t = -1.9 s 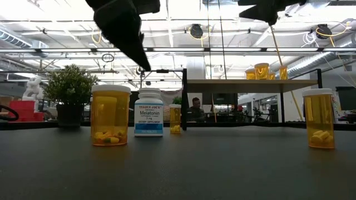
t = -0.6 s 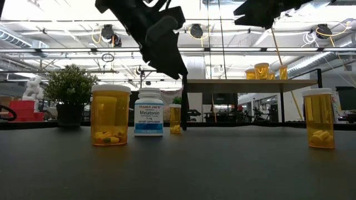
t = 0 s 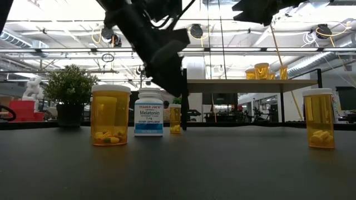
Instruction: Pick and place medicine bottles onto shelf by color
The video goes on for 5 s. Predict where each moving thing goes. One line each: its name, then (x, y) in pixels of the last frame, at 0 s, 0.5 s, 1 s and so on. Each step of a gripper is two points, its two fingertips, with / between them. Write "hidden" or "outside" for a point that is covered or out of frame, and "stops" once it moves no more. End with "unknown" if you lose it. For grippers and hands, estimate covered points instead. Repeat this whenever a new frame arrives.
slim amber pill bottle: (175, 119) (175, 119) (175, 119) (175, 119) (175, 119) (175, 119) (175, 118) (188, 90) (198, 61) (209, 39) (215, 33)
left gripper: (184, 94)/(176, 97) (183, 103)/(175, 106) (182, 108)/(175, 110) (181, 107)/(175, 110) (180, 108)/(175, 110) (179, 111)/(175, 112) (179, 111)/(175, 112) (191, 82)/(187, 83) (201, 53)/(197, 53) (212, 29)/(206, 30) (218, 23)/(211, 25)
right gripper: (232, 9)/(233, 19) (232, 9)/(233, 19) (233, 11)/(234, 21) (233, 11)/(234, 21) (233, 11)/(234, 21) (233, 11)/(234, 21) (233, 11)/(234, 21) (234, 16)/(235, 25) (238, 15)/(235, 25) (227, 31)/(224, 39) (213, 31)/(210, 39)

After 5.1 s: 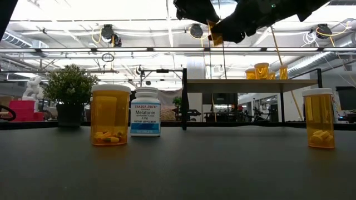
slim amber pill bottle: (215, 32) (215, 32) (216, 30) (220, 18) (222, 6) stops
left gripper: (218, 22)/(211, 24) (218, 22)/(211, 24) (221, 16)/(209, 19) (212, 3)/(205, 10) (216, 11)/(212, 19) (221, 11)/(223, 21) (226, 9)/(228, 19) (227, 12)/(227, 20) (227, 14)/(227, 20) stops
right gripper: (211, 30)/(209, 38) (211, 30)/(209, 35) (212, 29)/(210, 33) (216, 16)/(214, 22) (217, 3)/(216, 10) stops

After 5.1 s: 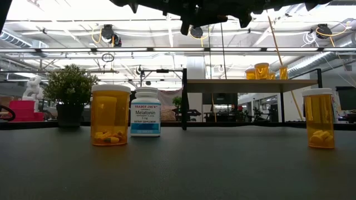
slim amber pill bottle: (222, 6) (223, 7) (223, 9) (223, 11) stops
left gripper: (228, 16)/(227, 21) (229, 17)/(227, 23) (230, 18)/(227, 24) (231, 19)/(226, 26) (230, 21)/(226, 29) stops
right gripper: (217, 2)/(216, 8) (224, 1)/(222, 8) (231, 0)/(228, 9) (234, 0)/(230, 8) (225, 0)/(219, 5) (223, 0)/(218, 8) (221, 1)/(217, 9) (221, 1)/(217, 8) stops

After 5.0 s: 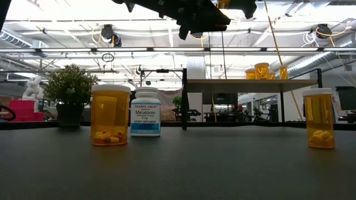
slim amber pill bottle: (222, 13) (222, 12) (219, 14) (217, 16) (219, 22) (220, 46) (221, 65) (224, 72) (228, 76) stops
left gripper: (230, 22)/(226, 29) (226, 26)/(219, 36) (194, 26)/(190, 36) (183, 37)/(178, 44) (186, 35)/(181, 43) (186, 34)/(182, 41) (187, 32)/(182, 40) stops
right gripper: (220, 0)/(216, 6) (220, 0)/(216, 5) (215, 3)/(214, 8) (213, 7)/(214, 11) (215, 15)/(217, 17) (214, 39)/(217, 41) (216, 58)/(218, 60) (219, 66)/(222, 68) (222, 71)/(225, 73) stops

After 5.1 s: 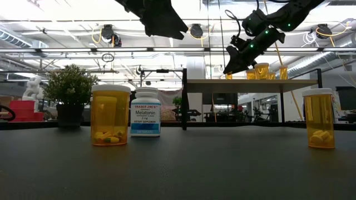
right gripper: (224, 73)/(227, 74) (222, 73)/(231, 73) (229, 64)/(237, 66) (236, 58)/(243, 60) (242, 62)/(248, 63) (247, 66)/(252, 67) (250, 68)/(255, 69) (249, 68)/(253, 69) (247, 69)/(252, 69) (246, 68)/(251, 69) (246, 53)/(251, 53)

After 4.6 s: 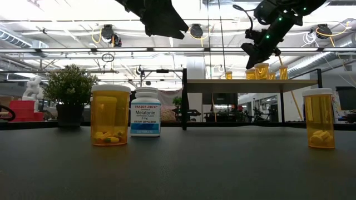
right gripper: (246, 68)/(251, 69) (246, 49)/(251, 49) (274, 29)/(265, 34) (301, 8)/(280, 19) (325, 23)/(301, 21) (338, 38)/(316, 40) (341, 54)/(311, 70) (333, 82)/(302, 94) (329, 93)/(304, 98) (327, 97)/(303, 100) (323, 100)/(301, 103)

